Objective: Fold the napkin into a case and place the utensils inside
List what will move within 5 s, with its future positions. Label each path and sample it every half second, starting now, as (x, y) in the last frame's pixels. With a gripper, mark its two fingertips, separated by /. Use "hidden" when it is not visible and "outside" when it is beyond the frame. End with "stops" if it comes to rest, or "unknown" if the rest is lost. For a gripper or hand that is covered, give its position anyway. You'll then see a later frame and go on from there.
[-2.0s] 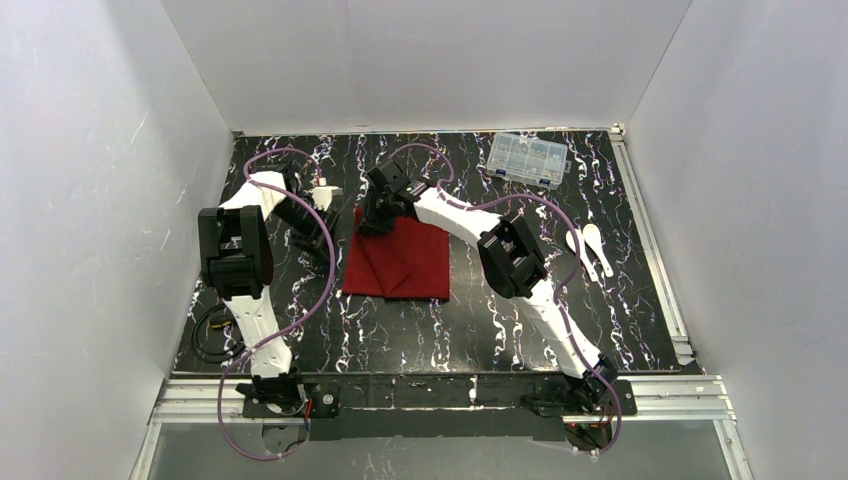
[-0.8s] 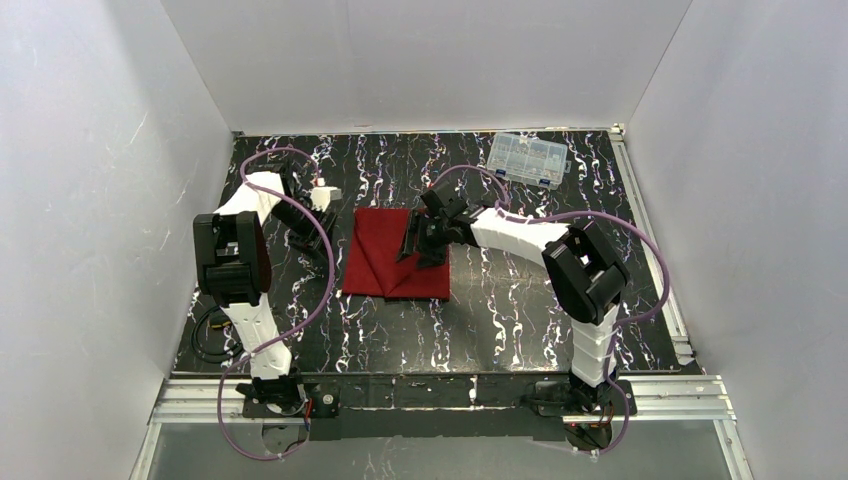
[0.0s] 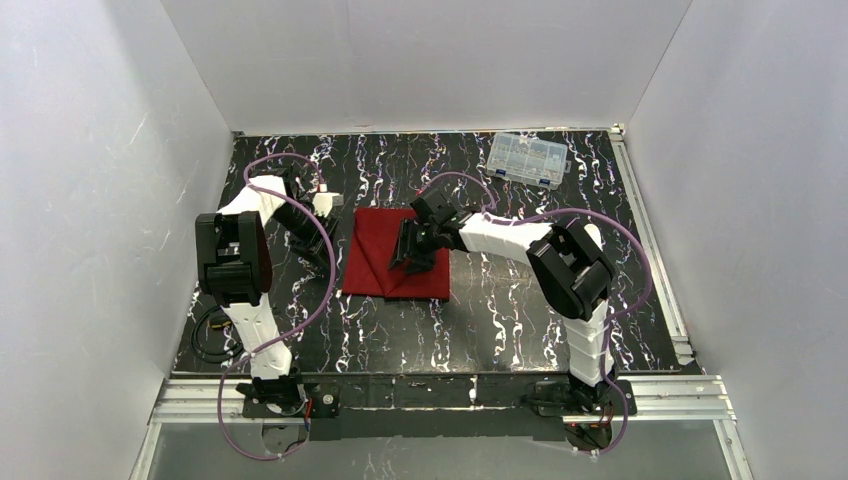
left gripper: (321, 268)/(331, 263) (321, 268)/(331, 263) (325, 271)/(336, 265) (329, 273)/(340, 267) (331, 274)/(342, 268) (331, 274)/(342, 268) (335, 274)/(346, 268) (341, 274)/(353, 269) stops
right gripper: (390, 268)/(409, 274) (375, 260)/(398, 267) (382, 265)/(403, 272) (389, 271)/(408, 278) (389, 270)/(408, 279) (373, 269)/(393, 277) (367, 265)/(388, 271) (378, 256)/(398, 259) (388, 247)/(407, 247) (403, 236)/(420, 236) (408, 227)/(424, 228)

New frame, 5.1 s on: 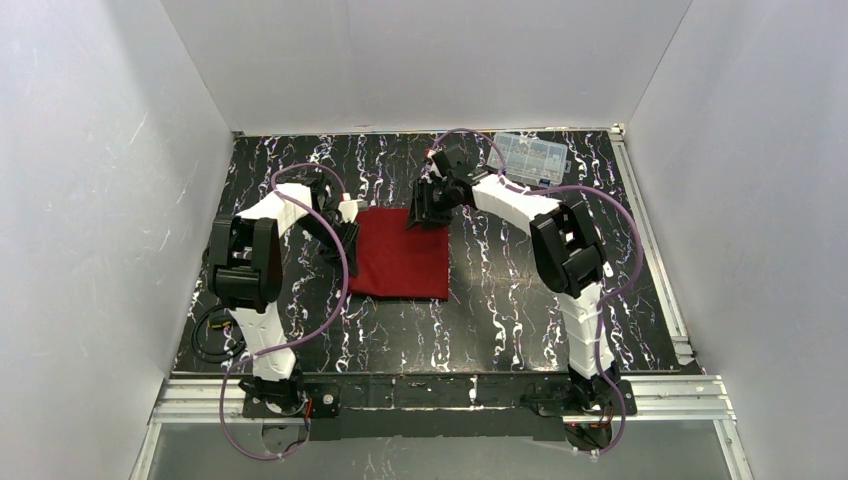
left gripper: (347, 276)/(356, 274) (341, 274)/(349, 272) (338, 276)/(346, 273) (338, 276)/(346, 273) (338, 276)/(346, 273) (340, 245)/(352, 246) (371, 281)/(386, 282) (365, 287)/(379, 289) (356, 292)/(368, 294) (336, 287)/(345, 287) (317, 269)/(328, 264)
right gripper: (408, 225)/(424, 227) (430, 220)/(444, 225) (429, 220)/(443, 225) (394, 272)/(410, 275) (390, 283)/(404, 286) stops

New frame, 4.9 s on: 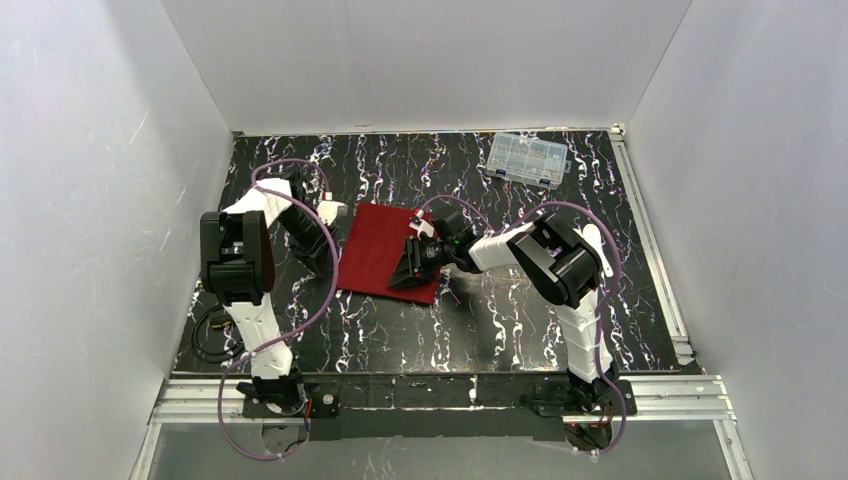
left gripper: (317, 273)/(327, 268) (321, 255)/(332, 252) (326, 255)/(337, 252) (333, 268)/(343, 266) (338, 277)/(347, 275) (339, 275)/(348, 274) (338, 270)/(348, 269) (337, 265)/(349, 265) (339, 215)/(353, 218) (350, 217)/(361, 220) (351, 217)/(362, 220)
right gripper: (387, 286)/(400, 289) (401, 264)/(414, 269) (435, 222)/(446, 229) (433, 219)/(444, 225) (431, 217)/(443, 223) (427, 227)/(439, 233) (418, 253)/(430, 259) (408, 280)/(420, 285) (404, 291)/(416, 296) (404, 285)/(416, 291) (399, 274)/(411, 279)

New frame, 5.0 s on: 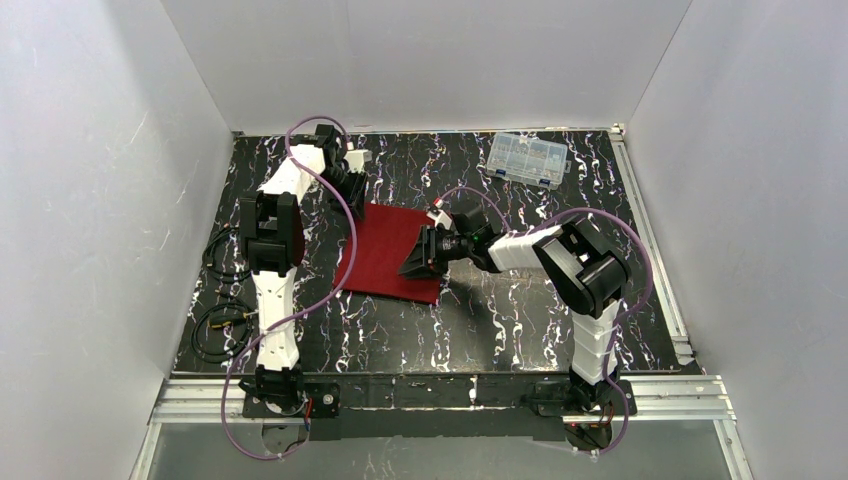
left gripper: (351, 217)/(362, 220) (351, 224)/(360, 226) (349, 224)/(358, 227) (354, 222)/(359, 224) (365, 232)/(371, 234) (376, 240)/(382, 241) (379, 245)/(385, 245) (380, 248)/(387, 248) (375, 252)/(383, 253) (363, 257)/(373, 262) (350, 267)/(363, 273)
right gripper: (399, 273)/(411, 278) (399, 267)/(411, 272) (400, 267)/(412, 273) (401, 269)/(412, 274) (402, 247)/(416, 259) (403, 230)/(417, 245) (405, 222)/(420, 238) (406, 220)/(419, 234) (408, 232)/(420, 243) (417, 251)/(429, 258) (424, 269)/(436, 273)

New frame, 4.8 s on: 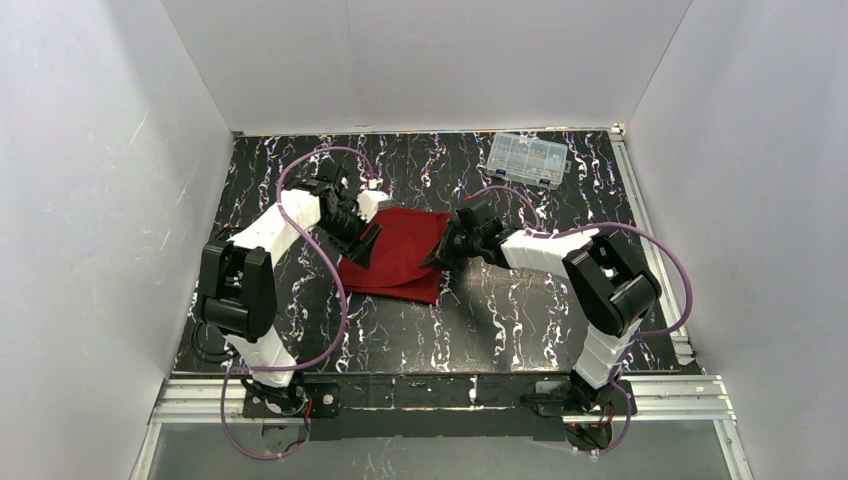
left gripper: (355, 261)/(367, 268) (345, 274)/(358, 280) (342, 278)/(354, 282) (339, 278)/(349, 282) (338, 276)/(349, 280) (340, 270)/(351, 276) (344, 272)/(353, 277) (343, 277)/(351, 281) (341, 268)/(351, 272) (337, 273)/(347, 278) (333, 284)/(341, 289)
right gripper: (423, 264)/(435, 268) (426, 276)/(438, 281) (427, 281)/(439, 288) (431, 282)/(446, 291) (440, 250)/(456, 260) (441, 207)/(453, 213) (444, 217)/(452, 220) (442, 218)/(451, 221) (435, 211)/(447, 217) (420, 221)/(434, 227) (403, 237)/(417, 241)

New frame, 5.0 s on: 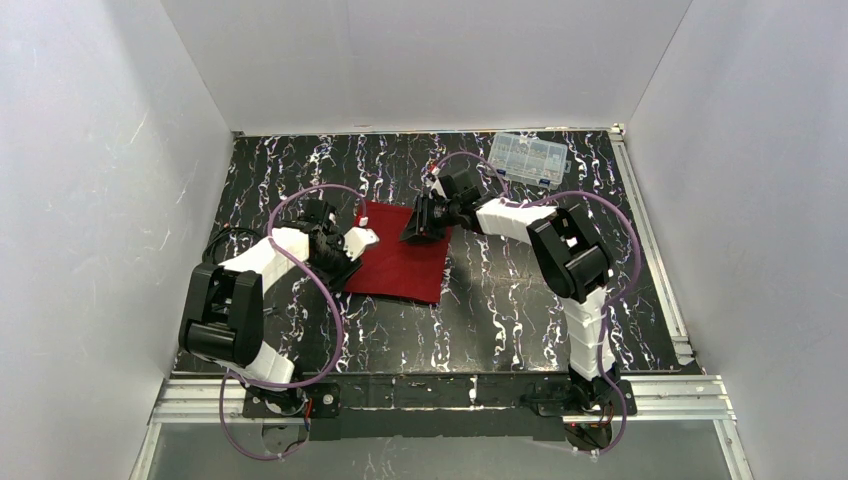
right gripper: (401, 239)/(416, 243) (400, 244)/(414, 248) (401, 242)/(414, 246) (401, 241)/(415, 245) (401, 241)/(415, 246) (396, 226)/(412, 233) (402, 213)/(417, 221) (388, 215)/(403, 221) (382, 230)/(397, 236) (411, 227)/(426, 234) (432, 225)/(446, 232)

